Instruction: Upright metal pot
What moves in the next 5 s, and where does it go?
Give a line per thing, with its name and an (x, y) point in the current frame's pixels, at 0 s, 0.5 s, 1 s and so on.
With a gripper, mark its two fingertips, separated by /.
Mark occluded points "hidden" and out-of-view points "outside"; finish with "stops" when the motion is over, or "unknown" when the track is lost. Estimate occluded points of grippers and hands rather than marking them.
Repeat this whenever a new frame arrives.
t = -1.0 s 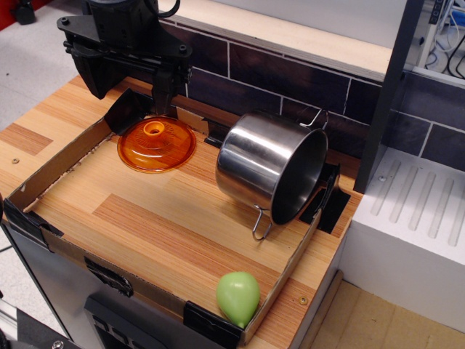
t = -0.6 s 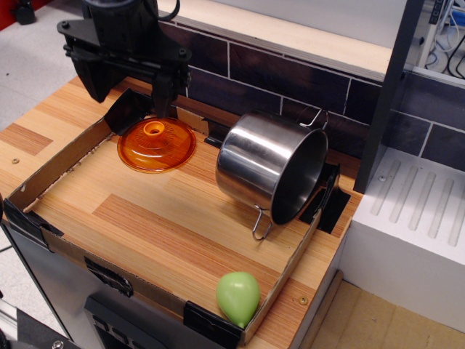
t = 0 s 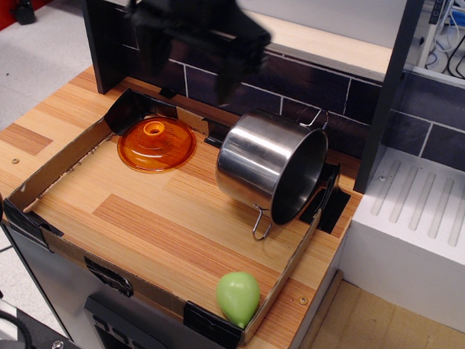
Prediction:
metal pot: (272, 167) (272, 167) (272, 167) (272, 167) (272, 167) (265, 179) (256, 180) (242, 165) (209, 164) stops
black robot gripper: (154, 75)/(223, 102) (256, 93)/(317, 133) (294, 116)/(344, 162) (279, 120)/(323, 167) (267, 113)/(308, 157) (261, 127)/(284, 149) (251, 127)/(272, 143) (217, 118)/(241, 130) (166, 117)/(191, 125) (150, 132)/(186, 144) (142, 136)/(196, 155)

